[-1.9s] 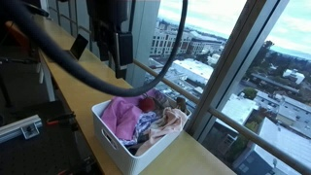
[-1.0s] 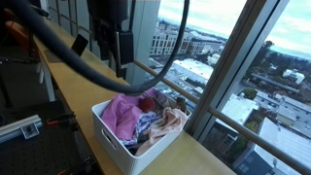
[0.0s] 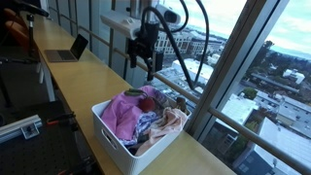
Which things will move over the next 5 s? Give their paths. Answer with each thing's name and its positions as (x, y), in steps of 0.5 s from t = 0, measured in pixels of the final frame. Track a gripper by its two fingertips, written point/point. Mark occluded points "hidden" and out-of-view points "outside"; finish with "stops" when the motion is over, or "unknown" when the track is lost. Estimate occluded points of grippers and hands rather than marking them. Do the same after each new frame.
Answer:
pink cloth: (124, 113) (124, 113) (123, 115) (123, 117) (123, 117) (121, 114) (120, 100) (115, 85) (94, 65) (84, 63) (82, 72)
purple patterned garment: (143, 122) (143, 122) (143, 122) (143, 124) (141, 124) (137, 122) (137, 101) (132, 79) (110, 57) (99, 56) (95, 68)
peach garment: (163, 128) (163, 128) (163, 128) (163, 129) (163, 129) (162, 129) (159, 130) (156, 131) stops
light grey cloth: (145, 122) (145, 122) (145, 122) hidden hidden (145, 121) (141, 121) (138, 120) stops
red plush radish with green leaves: (143, 101) (143, 101) hidden hidden hidden hidden hidden (150, 102) stops
gripper: (149, 80)/(134, 68) (144, 108)/(131, 96) (137, 135)/(125, 123) (134, 143)/(125, 135) (128, 138)/(127, 136) (129, 131)/(129, 131) (140, 104)/(140, 104) (130, 58)/(130, 58) (104, 34)/(104, 34) (103, 52)/(103, 52) (93, 58)/(93, 58)

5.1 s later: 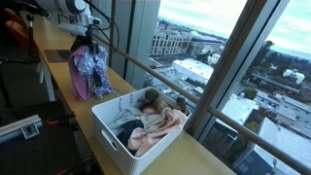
pink cloth: (82, 74) (85, 77) (88, 80) (92, 83) (95, 85) (98, 87) (99, 91) (100, 93) stops
purple patterned garment: (94, 71) (98, 74) (103, 77) (107, 80) (111, 81) (114, 84) (113, 92) (114, 95) stops
gripper: (90, 57)/(90, 57) (87, 56)/(87, 56) (99, 65)/(99, 65) (108, 73)/(108, 73) (114, 76)/(114, 76) (114, 77)/(114, 77) (117, 79)/(110, 77) (123, 79)/(112, 75) (144, 89)/(131, 84) (164, 104)/(150, 98) (168, 127)/(154, 120)

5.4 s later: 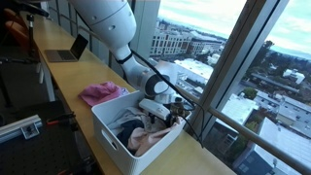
peach garment: (153, 135) (152, 133) (151, 132) (151, 125) (150, 99) (145, 69) (125, 40) (119, 45) (114, 78) (111, 90) (110, 92)
light grey cloth: (138, 121) (137, 119) (137, 117) (137, 111) (135, 87) (129, 57) (112, 29) (109, 35) (106, 74) (106, 87) (111, 87)
gripper: (167, 132)/(153, 125) (160, 129)/(151, 125) (154, 125)/(151, 124) (153, 109)/(150, 108) (155, 76)/(152, 76) (140, 38)/(137, 38) (127, 6)/(124, 7) (123, 13)/(120, 13) (117, 62)/(114, 62) (116, 84)/(111, 83) (126, 80)/(116, 75)

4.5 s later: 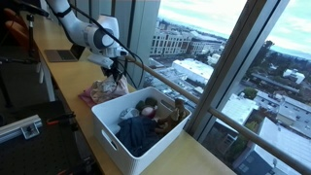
light grey cloth: (106, 88) (112, 87) stops
dark blue garment: (138, 134) (138, 134) (138, 134) (138, 135) (138, 135) (136, 134) (135, 133) (134, 118) (133, 94) (132, 70) (124, 56)
red plush radish with green leaves: (147, 109) (147, 109) hidden hidden hidden hidden (148, 109) (147, 109) (146, 110) (144, 111) (142, 114)
brown plush animal: (173, 118) (173, 118) (173, 118) (173, 118) (173, 118) (172, 117) (172, 117) (169, 118) (164, 121) (159, 123) (156, 126)
gripper: (116, 84)/(111, 83) (128, 79)/(117, 75) (146, 84)/(133, 79) (151, 113)/(138, 105) (143, 146)/(131, 135) (139, 147)/(128, 137) (133, 136)/(129, 133) (132, 120)/(132, 120) (144, 95)/(144, 95) (138, 53)/(138, 53) (120, 25)/(120, 25)

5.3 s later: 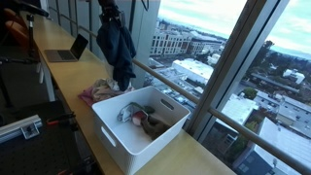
dark blue garment: (118, 52) (117, 75) (114, 89) (112, 91) (114, 89) stops
gripper: (118, 33)/(118, 33) (117, 68)/(117, 68) (107, 95)/(107, 95) (107, 97)/(105, 96) (118, 86)/(110, 82) (139, 77)/(127, 72) (146, 82)/(133, 77) (147, 82)/(134, 76) (160, 90)/(146, 84) (159, 105)/(146, 97) (151, 116)/(139, 107)

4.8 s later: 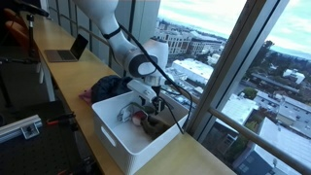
red plush radish with green leaves: (140, 115) (140, 116) (138, 117) (139, 117) (140, 116) (154, 95) (133, 62) (121, 71) (113, 78) stops
small white cloth: (126, 114) (125, 115) (125, 116) (127, 116) (130, 117) (144, 100) (125, 68) (112, 76) (106, 81) stops
gripper: (156, 114)/(144, 105) (144, 117)/(133, 107) (142, 123)/(131, 112) (140, 122)/(132, 114) (142, 119)/(139, 117) (155, 96)/(152, 94) (133, 64)/(130, 63) (119, 70)/(116, 69) (114, 81)/(110, 80) (124, 72)/(112, 71) (150, 78)/(134, 75)

